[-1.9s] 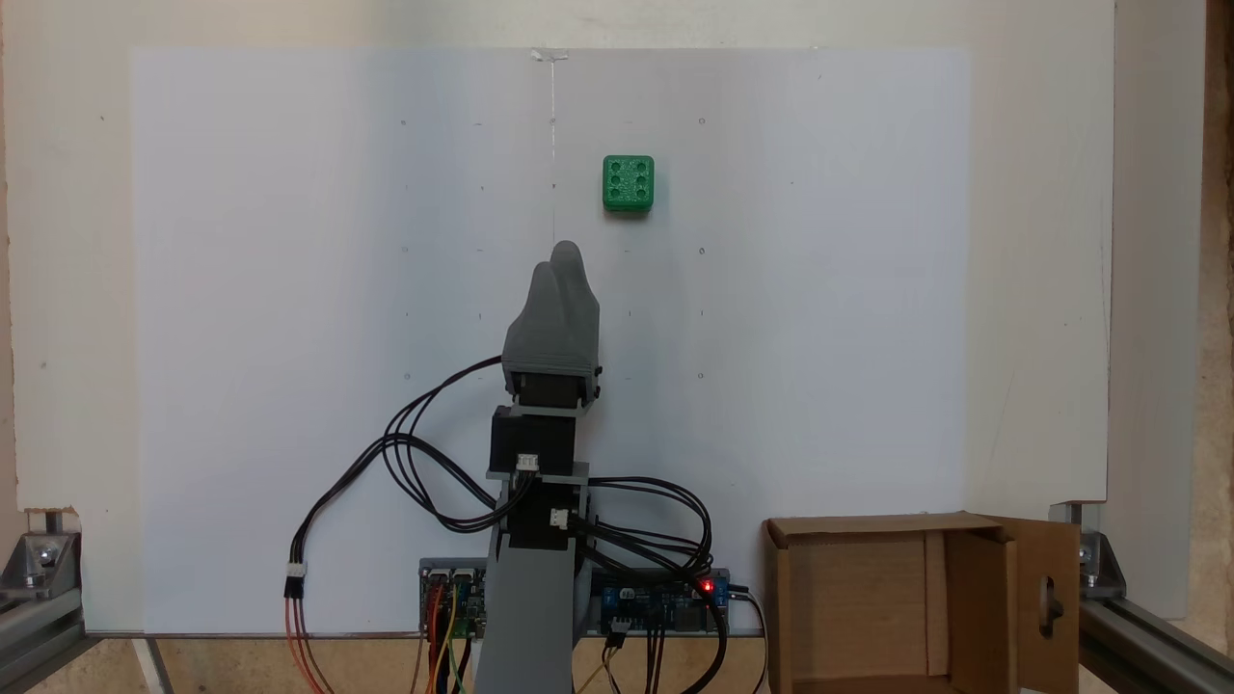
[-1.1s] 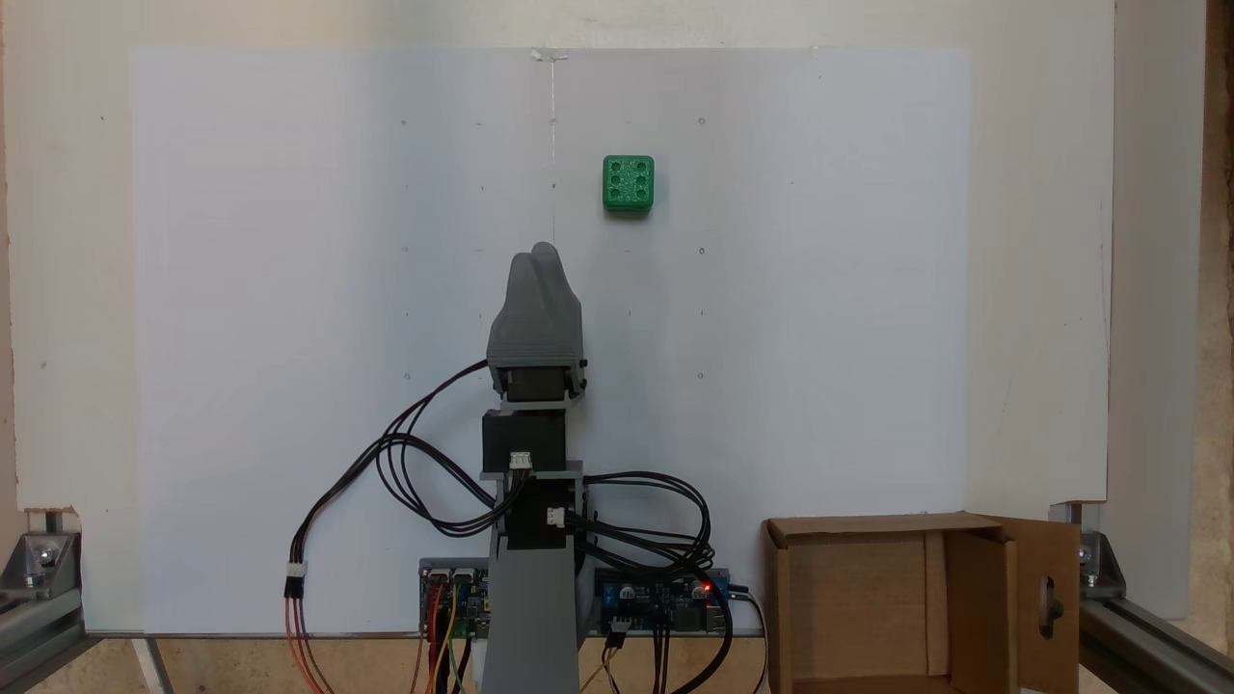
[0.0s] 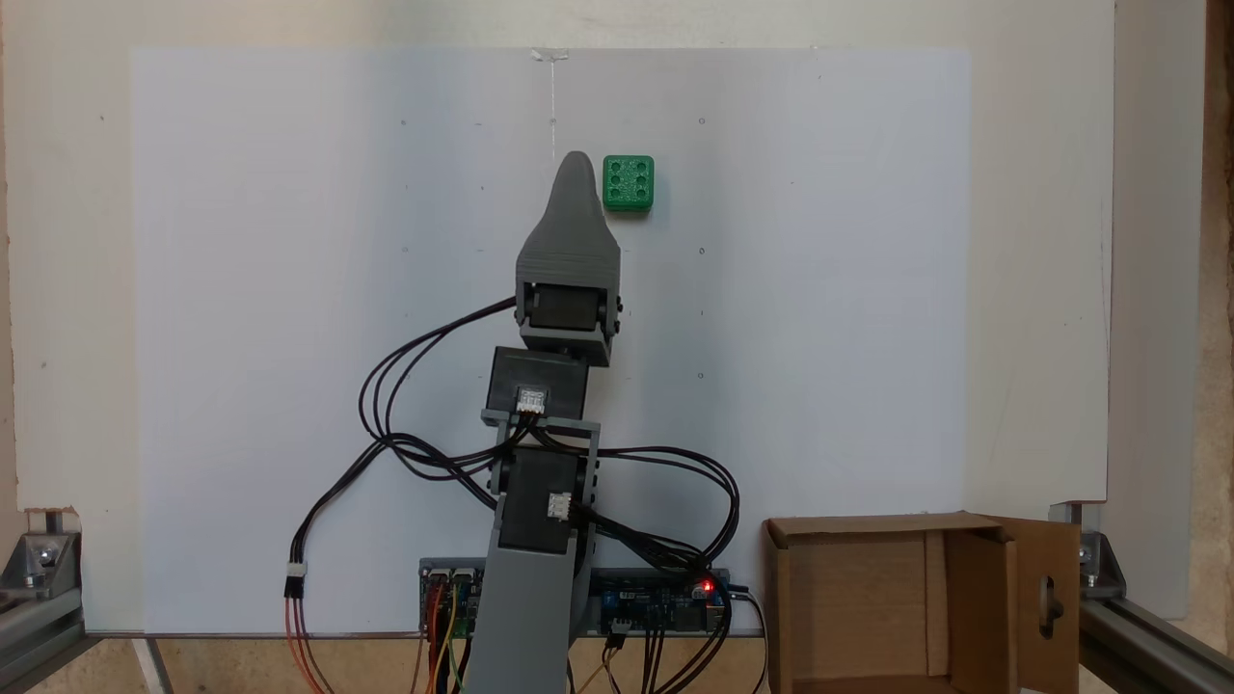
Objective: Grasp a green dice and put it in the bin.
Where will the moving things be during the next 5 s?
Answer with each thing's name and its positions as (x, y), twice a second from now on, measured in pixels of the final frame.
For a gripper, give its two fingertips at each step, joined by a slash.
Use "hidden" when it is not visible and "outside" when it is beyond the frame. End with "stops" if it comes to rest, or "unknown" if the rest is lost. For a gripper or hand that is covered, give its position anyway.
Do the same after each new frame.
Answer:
gripper: (571, 147)/(580, 183) (592, 187)/(583, 264) (610, 171)/(594, 261) (617, 146)/(615, 234) (626, 116)/(624, 204) (640, 102)/(636, 187) (646, 100)/(638, 183) (648, 98)/(639, 179) (647, 102)/(639, 181) (643, 112)/(636, 188) (636, 121)/(630, 196)

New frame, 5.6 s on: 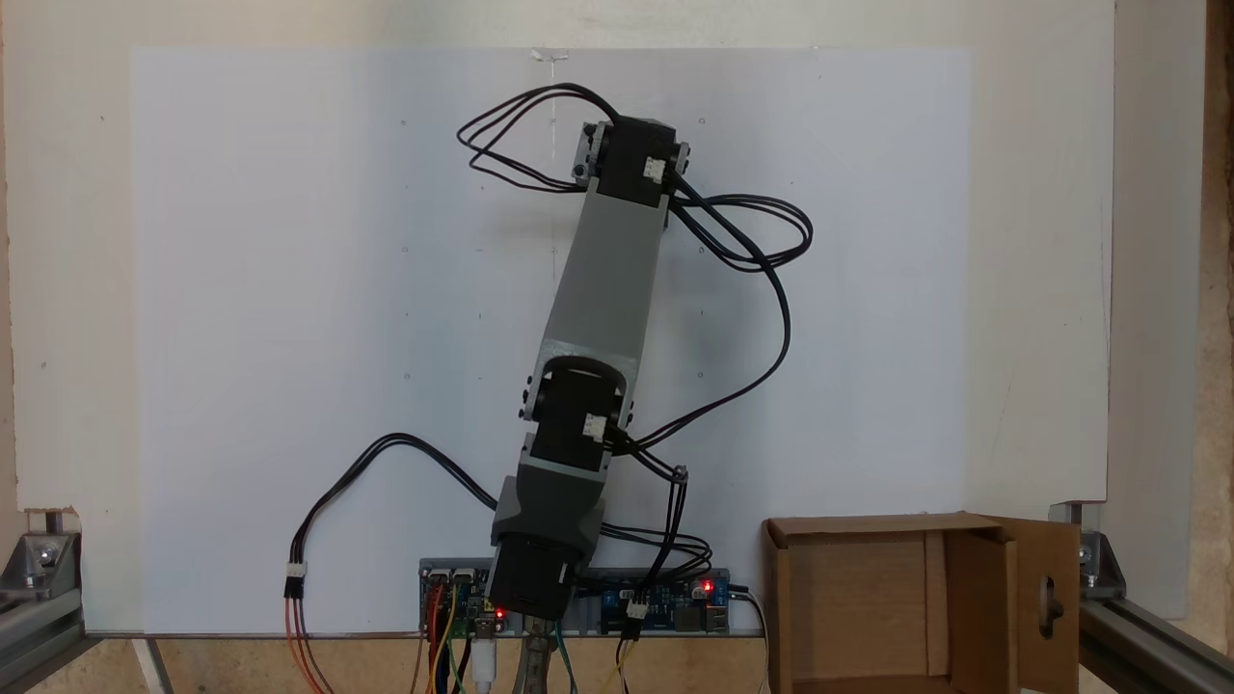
green dice: hidden hidden hidden hidden hidden hidden hidden (879, 596) (890, 597) (904, 599) (906, 600)
gripper: (636, 118)/(630, 190) (637, 125)/(631, 188) (641, 122)/(635, 185) (644, 137)/(639, 180) (642, 148)/(638, 184) (628, 179)/(622, 221) (749, 215)/(727, 256) (948, 553)/(900, 562) (935, 623)/(894, 625) (1012, 638)/(925, 639) (1065, 372)/(954, 393)

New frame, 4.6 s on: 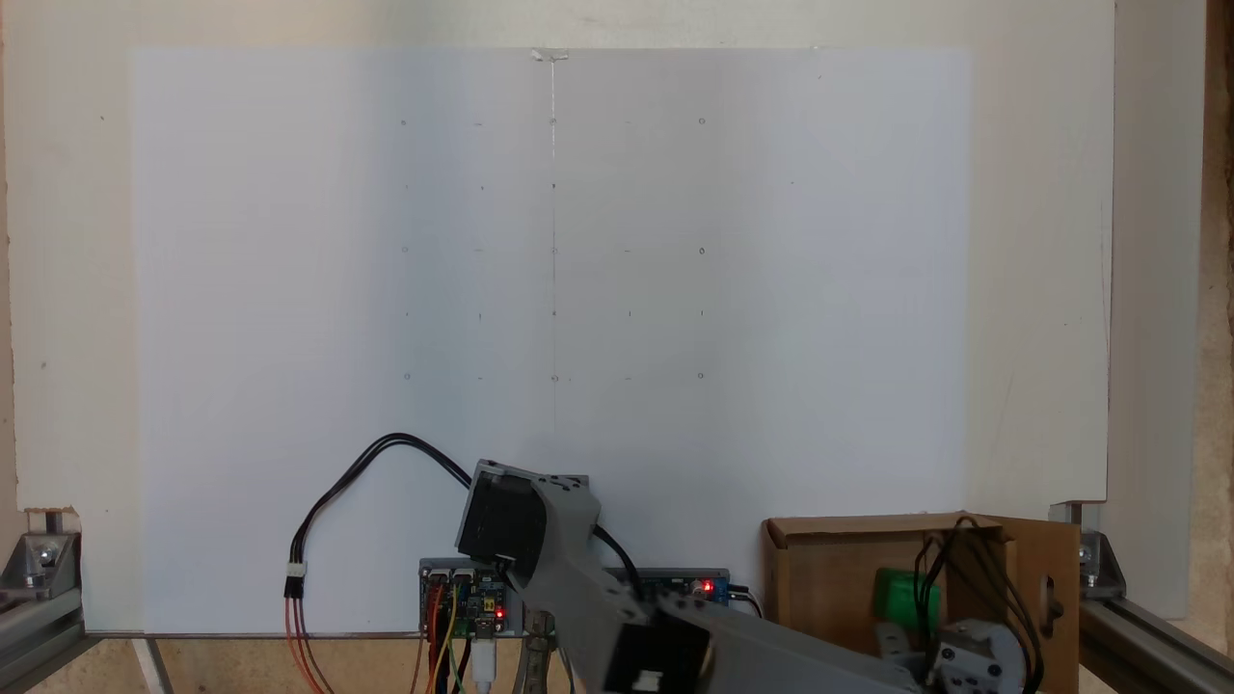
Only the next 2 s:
gripper: (1039, 652)/(946, 648) (999, 269)/(900, 311) (542, 105)/(539, 180) (566, 218)/(560, 270) (565, 239)/(560, 268)

